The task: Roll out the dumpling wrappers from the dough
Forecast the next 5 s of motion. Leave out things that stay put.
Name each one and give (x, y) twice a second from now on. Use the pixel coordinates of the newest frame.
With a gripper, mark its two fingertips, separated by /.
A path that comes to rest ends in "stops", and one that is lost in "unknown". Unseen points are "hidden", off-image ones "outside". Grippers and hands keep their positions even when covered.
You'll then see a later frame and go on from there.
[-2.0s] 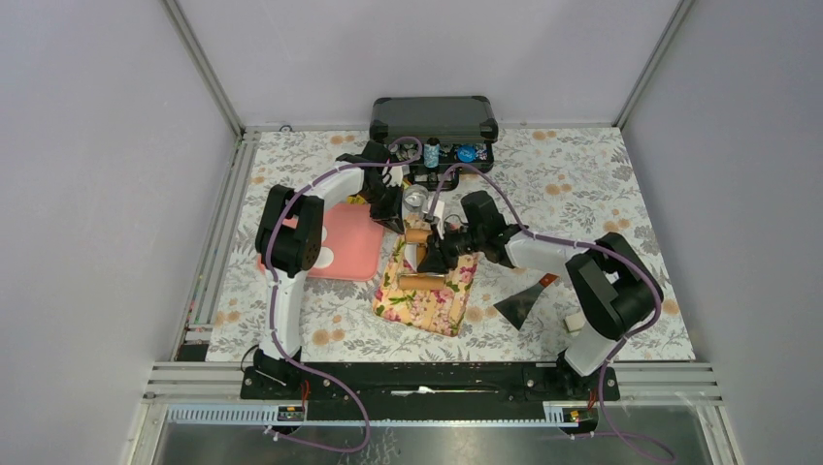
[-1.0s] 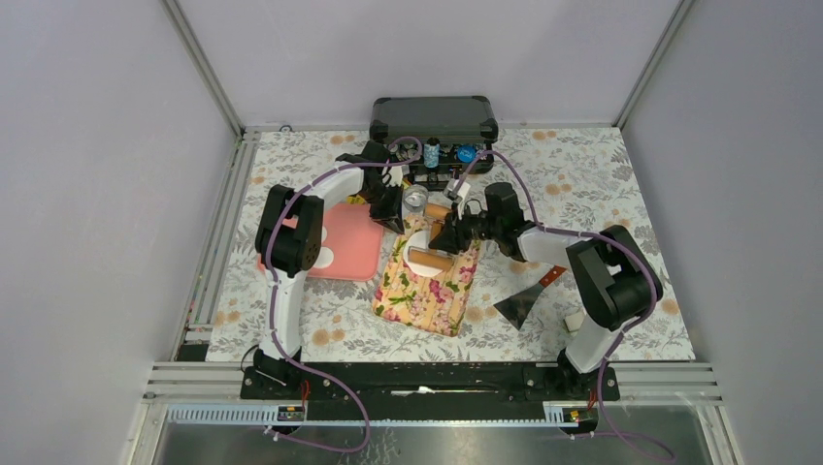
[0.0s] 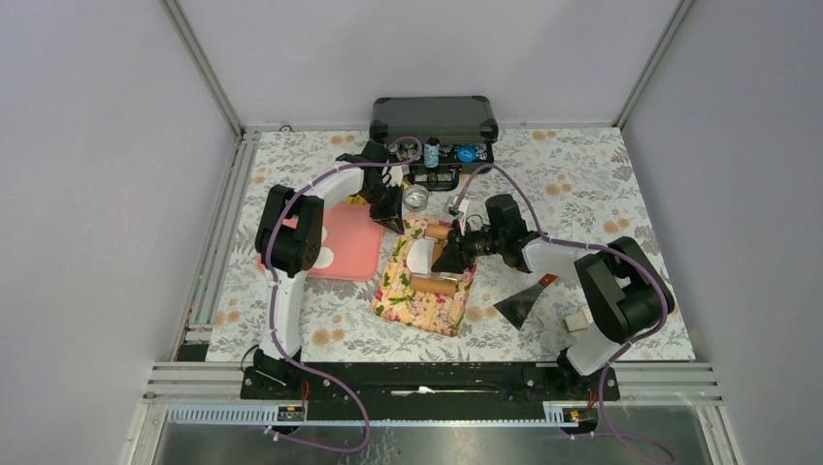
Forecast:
wooden double-ended dough roller: (436, 261) (427, 224) (416, 255) (418, 268) (427, 253) (430, 246) (427, 247) (424, 237) (422, 236) (422, 244) (419, 255)
robot's right gripper: (431, 267)/(433, 262) (422, 231)/(425, 226) (413, 262)/(415, 256) (415, 276)/(417, 269) (431, 243)/(434, 237) (428, 249)/(430, 243) (424, 266)/(426, 260) (420, 237)/(422, 231) (420, 243)/(422, 237) (420, 252)/(421, 245) (417, 263)/(418, 256)

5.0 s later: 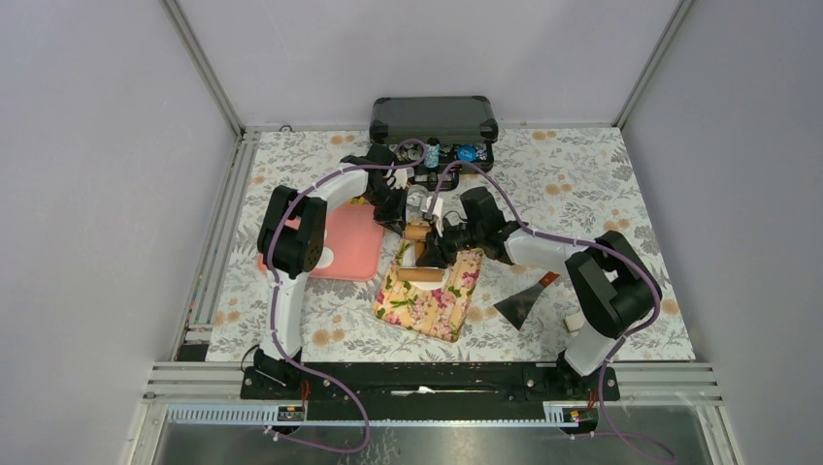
wooden double-ended dough roller: (419, 256) (420, 273) (477, 232) (522, 198) (507, 200) (470, 208) stops
metal ring cutter: (415, 198) (415, 198) (415, 198) (415, 198) (415, 198) (415, 198) (415, 198) (415, 198) (415, 195) (416, 211) (423, 239)
robot's left gripper: (407, 235)/(407, 235) (407, 235)/(407, 235) (404, 233)/(412, 233) (393, 219)/(420, 220) (357, 226)/(381, 227) (360, 194)/(388, 191) (388, 189)/(411, 187) (398, 195)/(410, 195) (406, 197)/(406, 197) (395, 174)/(395, 174) (423, 248)/(423, 249)
robot's right gripper: (417, 263)/(418, 257) (419, 281)/(420, 274) (451, 226)/(454, 220) (516, 202)/(520, 203) (508, 188)/(525, 200) (531, 187)/(560, 195) (535, 190)/(564, 192) (531, 190)/(557, 191) stops

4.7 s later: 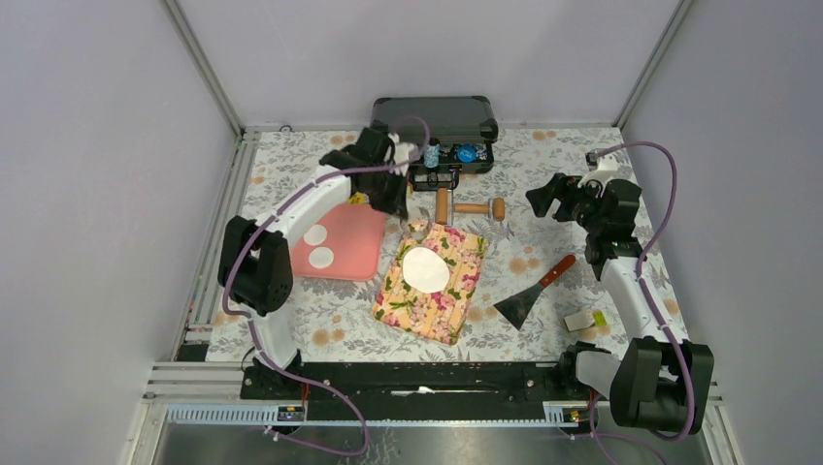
metal ring cutter: (417, 226) (429, 250) (434, 266) (432, 270) stops
robot's left gripper: (407, 216)/(407, 216) (429, 255)/(429, 256) (427, 253)/(427, 254) (424, 260)/(425, 260) (426, 266)/(426, 266) (427, 264)/(427, 265) (427, 264)/(427, 264) (426, 263)/(428, 265) (420, 257)/(431, 268) (411, 230)/(413, 232) (428, 260)/(428, 260)
robot's right gripper: (528, 192)/(554, 191) (525, 193)/(550, 191) (525, 193)/(550, 192) (525, 193)/(550, 192) (525, 193)/(550, 192) (524, 194)/(549, 192) (524, 194)/(548, 193) (524, 194)/(549, 193) (524, 194)/(549, 193) (496, 209)/(499, 207) (441, 252)/(441, 252)

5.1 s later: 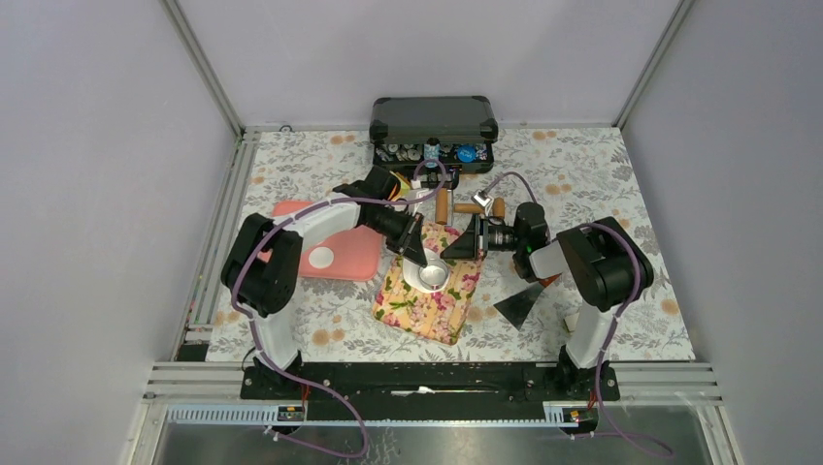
robot's left gripper: (427, 264)/(427, 264) (428, 265)/(428, 265) (427, 265)/(427, 265) (427, 267)/(427, 267) (429, 268)/(429, 268) (430, 270)/(430, 270) (431, 270)/(431, 270) (429, 269)/(430, 269) (430, 266)/(430, 267) (425, 281)/(425, 281) (425, 289)/(426, 289)
robot's right gripper: (440, 254)/(440, 254) (438, 264)/(438, 264) (439, 274)/(439, 274) (439, 273)/(439, 273) (439, 275)/(439, 275) (439, 274)/(439, 274) (439, 274)/(439, 274) (435, 275)/(435, 275) (432, 264)/(432, 264) stops

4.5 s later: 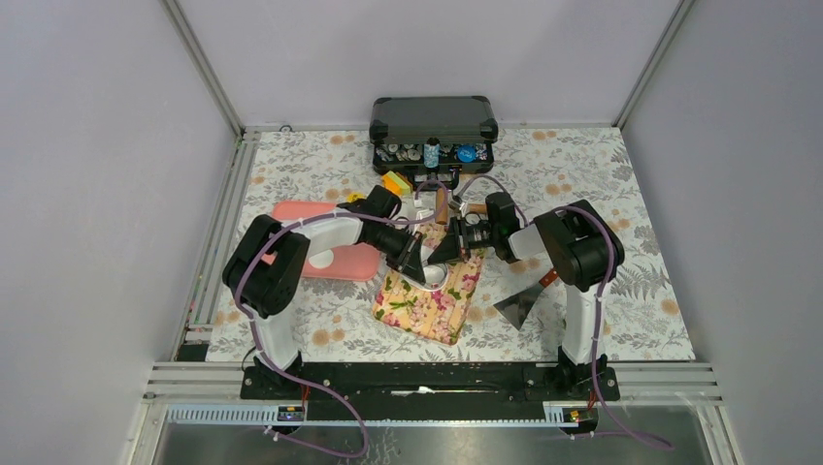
robot's left gripper: (425, 281)/(425, 281) (425, 289)/(425, 289) (424, 283)/(425, 283) (399, 244)/(409, 248) (397, 238)/(407, 242) (395, 239)/(406, 242) (394, 239)/(406, 242) (395, 238)/(406, 241) (383, 220)/(407, 223) (399, 220)/(422, 226) (404, 225)/(407, 225)
robot's right gripper: (427, 261)/(427, 261) (428, 262)/(428, 262) (427, 258)/(427, 258) (423, 265)/(423, 265) (420, 274)/(420, 274) (421, 277)/(421, 277) (422, 279)/(422, 279) (419, 273)/(419, 273) (424, 258)/(429, 246) (438, 262)/(440, 236) (433, 273)/(433, 244)

